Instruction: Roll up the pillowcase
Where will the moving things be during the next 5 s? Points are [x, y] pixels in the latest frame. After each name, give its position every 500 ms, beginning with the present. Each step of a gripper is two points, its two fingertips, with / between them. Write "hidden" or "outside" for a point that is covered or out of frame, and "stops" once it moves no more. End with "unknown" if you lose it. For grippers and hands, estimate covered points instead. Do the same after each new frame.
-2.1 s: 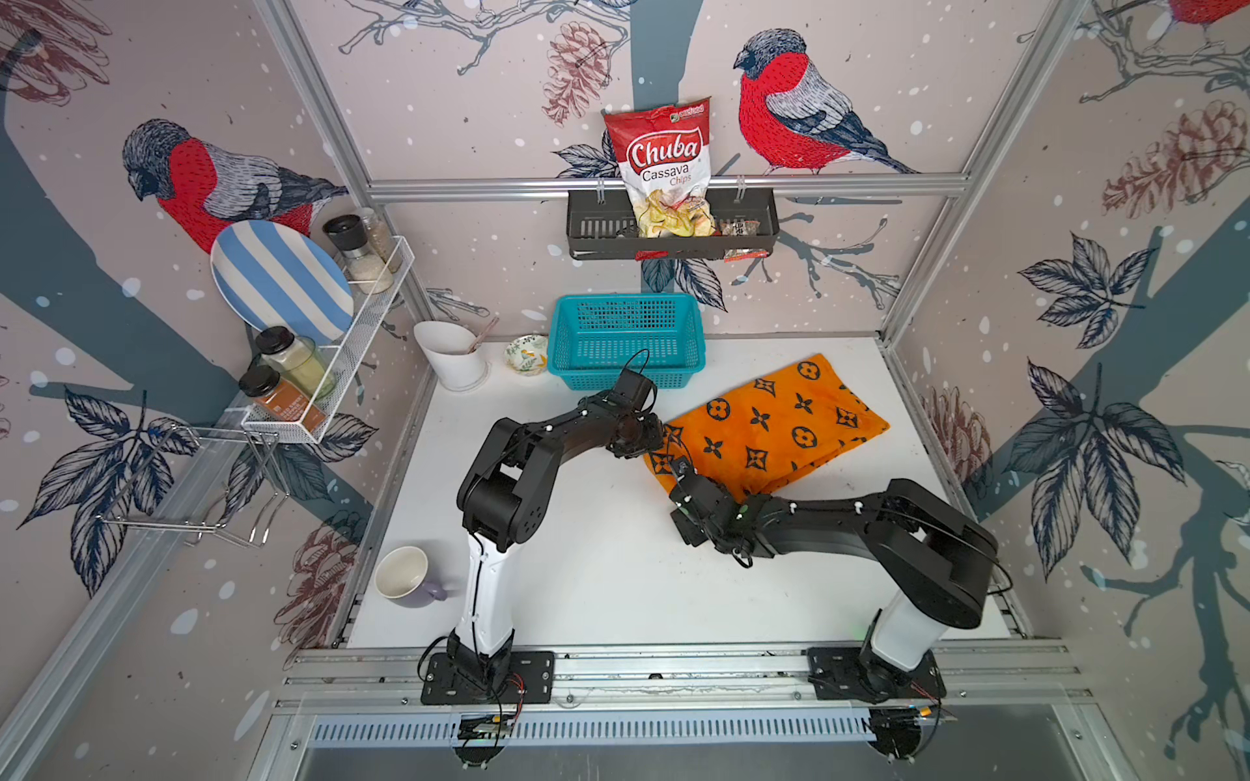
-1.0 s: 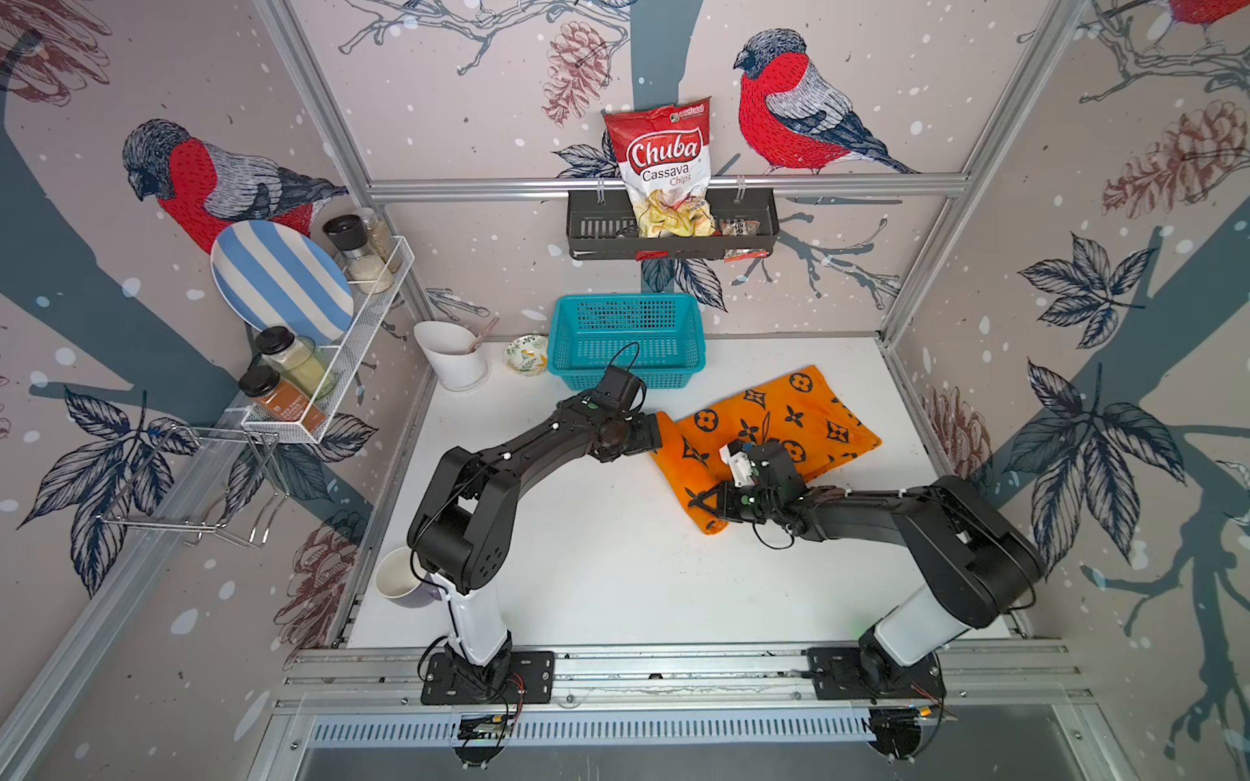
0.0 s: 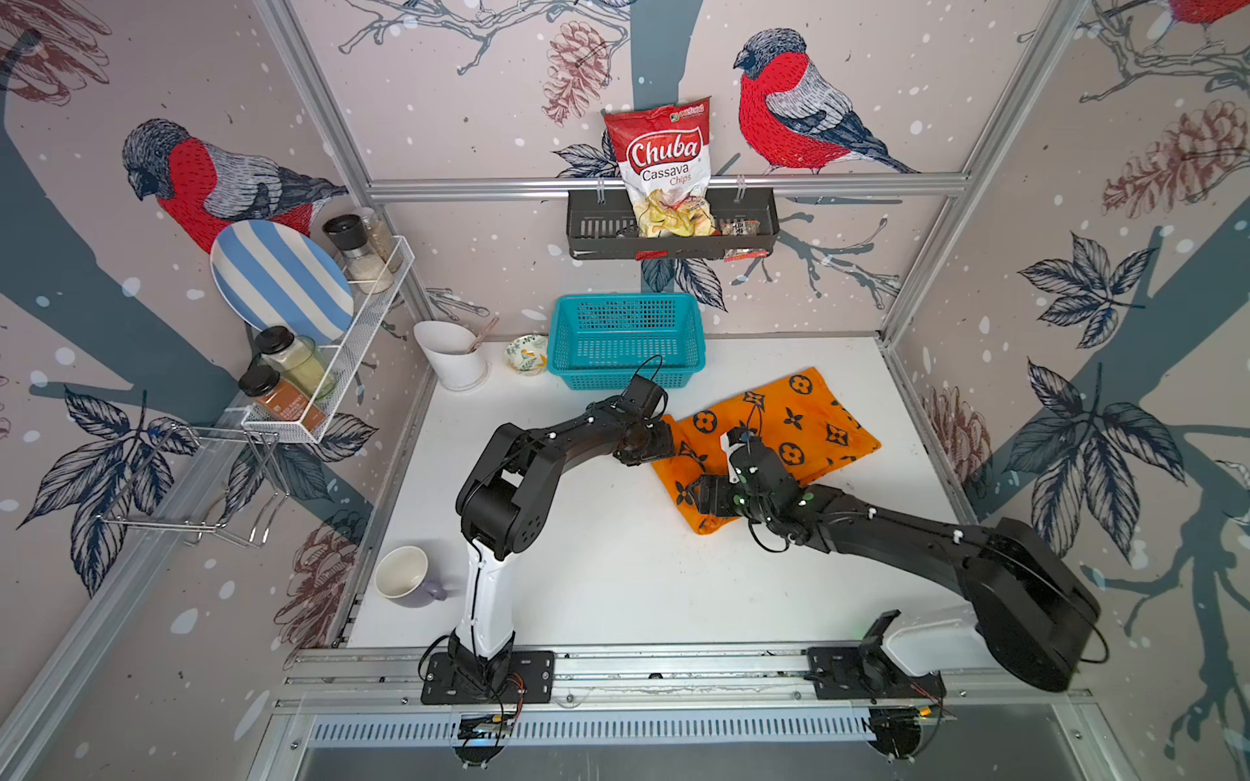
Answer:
robot's left gripper: [648, 456]/[672, 450] [649, 456]/[673, 450] [648, 455]/[673, 450] [620, 435]/[653, 429] [645, 453]/[677, 445] [654, 454]/[684, 447] [655, 453]/[684, 447] [650, 451]/[681, 445] [632, 441]/[668, 433] [658, 448]/[692, 439] [665, 451]/[696, 444]
robot's right gripper: [690, 488]/[724, 487] [677, 505]/[707, 487] [687, 508]/[695, 503] [683, 507]/[688, 506] [703, 499]/[706, 501] [696, 486]/[729, 492] [684, 497]/[720, 481] [698, 499]/[698, 499] [693, 498]/[695, 498] [716, 491]/[718, 492] [705, 479]/[743, 483]

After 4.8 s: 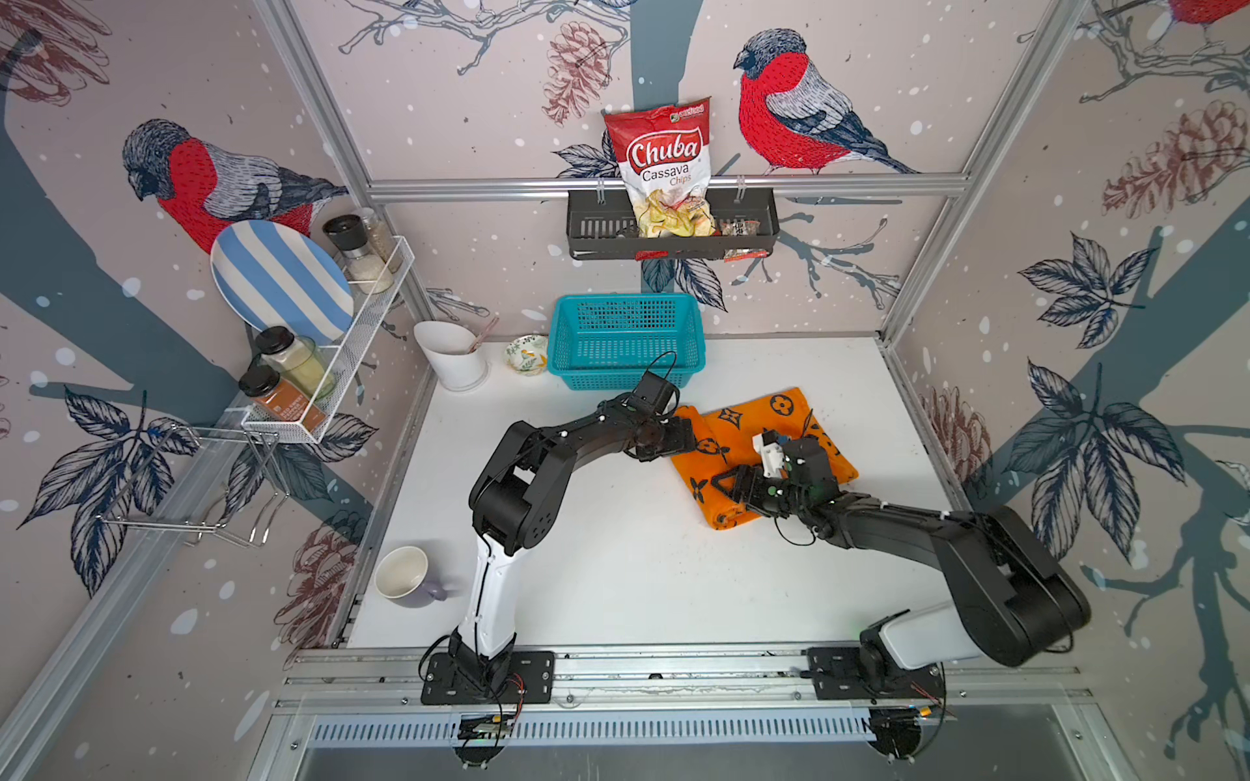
orange patterned pillowcase: [756, 455] [759, 454] [762, 453] [762, 453] [769, 451] [769, 451] [770, 450] [771, 450] [763, 451] [730, 461] [736, 460]
robot's left gripper: [664, 451]/[696, 444] [665, 451]/[695, 445] [663, 452]/[695, 445] [661, 432]/[697, 424] [684, 439]/[720, 429] [695, 439]/[725, 431] [697, 441]/[726, 433] [696, 441]/[726, 433] [680, 427]/[714, 420] [628, 435]/[664, 426] [661, 439]/[697, 430]
robot's right gripper: [713, 481]/[731, 490] [687, 493]/[733, 479] [705, 502]/[706, 501] [725, 489]/[729, 489] [749, 485]/[751, 487] [740, 475]/[766, 484] [719, 469]/[769, 460] [719, 482]/[757, 470] [723, 488]/[727, 487] [694, 495]/[699, 495] [714, 485]/[718, 488]

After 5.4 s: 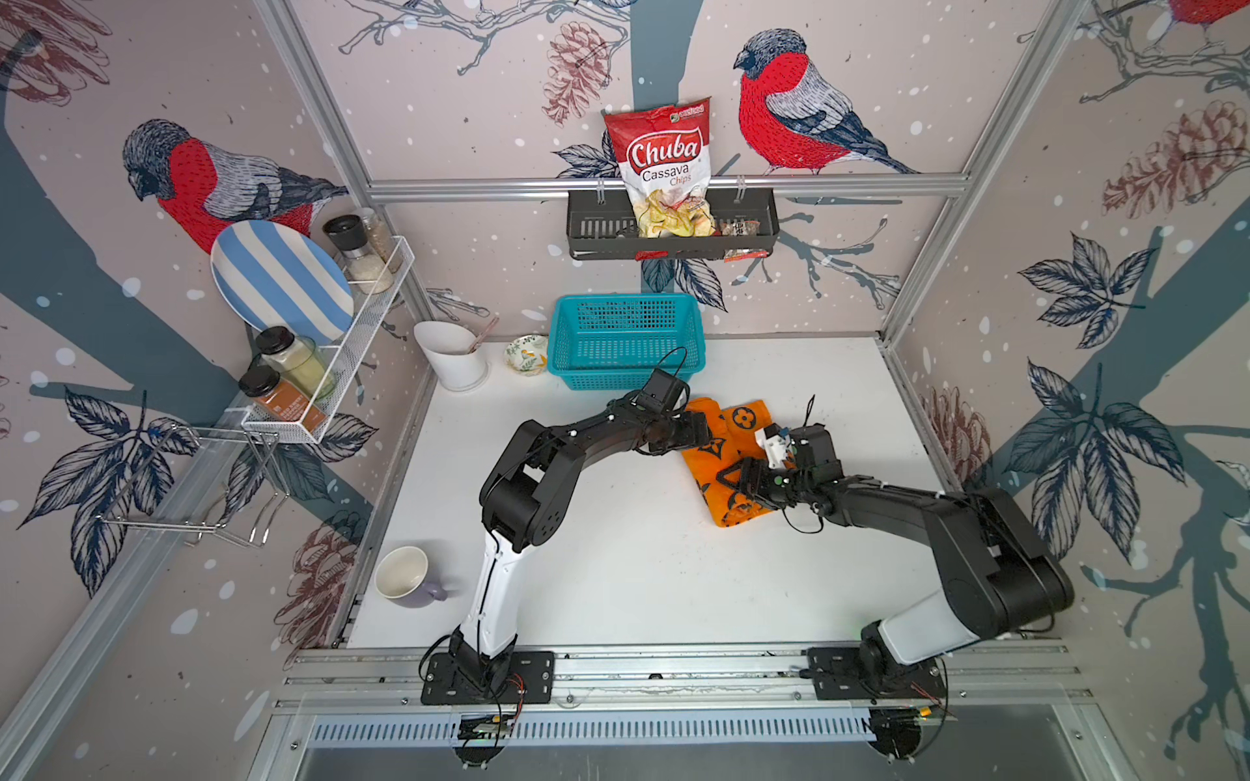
robot's left gripper: [678, 444]/[711, 437] [680, 444]/[713, 437] [680, 445]/[712, 438] [655, 427]/[693, 419] [669, 440]/[706, 433] [691, 445]/[724, 438] [692, 445]/[725, 438] [678, 438]/[714, 431] [653, 442]/[689, 431] [691, 460]/[720, 444] [724, 466]/[748, 451]
robot's right gripper: [718, 478]/[737, 488] [707, 479]/[754, 472] [709, 499]/[727, 490] [696, 499]/[700, 498] [735, 487]/[738, 488] [747, 468]/[783, 483] [708, 494]/[754, 481] [716, 497]/[722, 495] [722, 488]/[728, 490] [749, 485]/[752, 489] [747, 487]/[750, 491]

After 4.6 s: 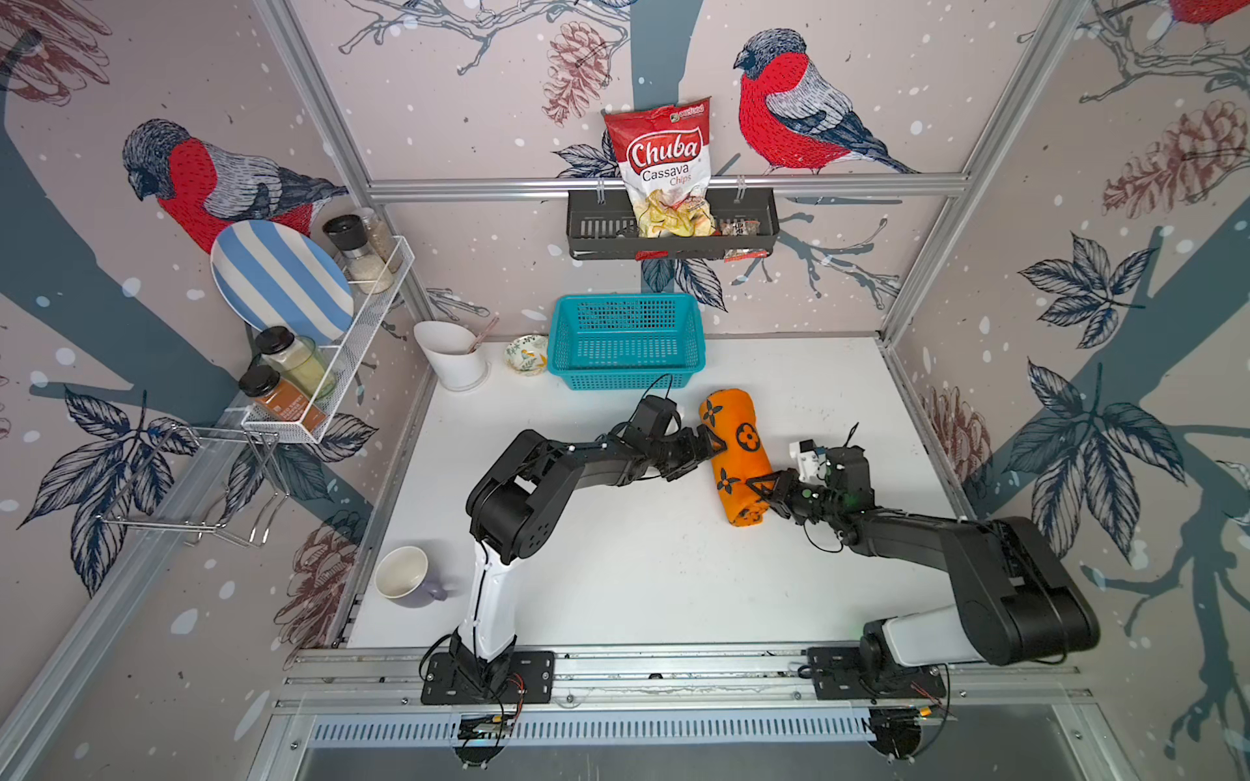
orange patterned pillowcase: [738, 455] [738, 455] [738, 455] [740, 455] [698, 423] [651, 382] [614, 338] [613, 321] [624, 318] [633, 335] [635, 341]
robot's left gripper: [698, 465]/[727, 447] [725, 469]/[747, 455] [728, 471]/[748, 458] [741, 467]/[748, 464] [720, 439]/[726, 435] [644, 394]/[650, 388] [618, 344]/[623, 335] [618, 324]/[620, 314] [632, 316]/[633, 305] [631, 341]/[631, 311] [628, 335]/[627, 303]
robot's right gripper: [749, 485]/[752, 489] [746, 487]/[750, 491] [745, 487]/[749, 491] [741, 483]/[750, 491] [755, 431]/[788, 445] [720, 375]/[754, 390] [709, 367]/[742, 381] [705, 374]/[739, 387] stops

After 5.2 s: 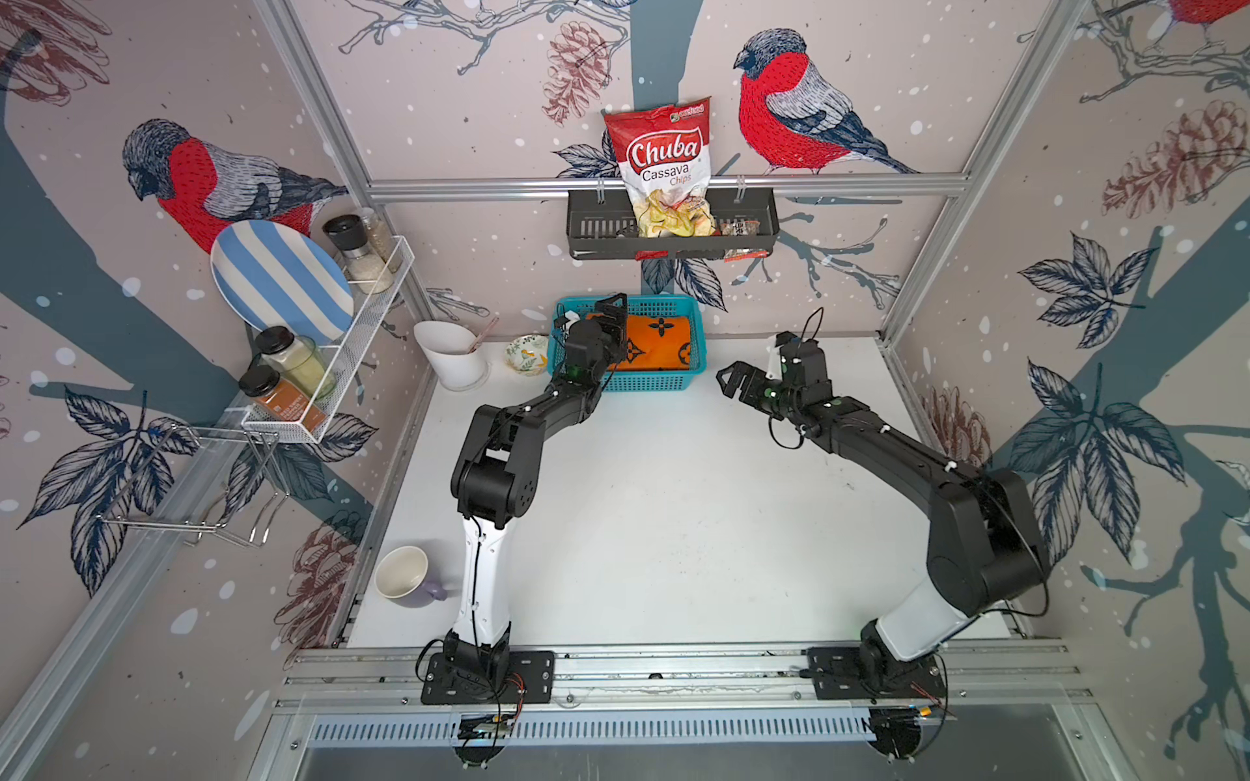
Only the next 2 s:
robot's left gripper: [624, 328]/[624, 296] [592, 369]/[619, 341] [455, 477]/[503, 453] [455, 459]/[500, 441] [477, 444]/[524, 436]
robot's right gripper: [718, 375]/[752, 390] [772, 388]/[814, 402] [845, 433]/[894, 453] [840, 453]/[889, 468] [838, 429]/[886, 441]

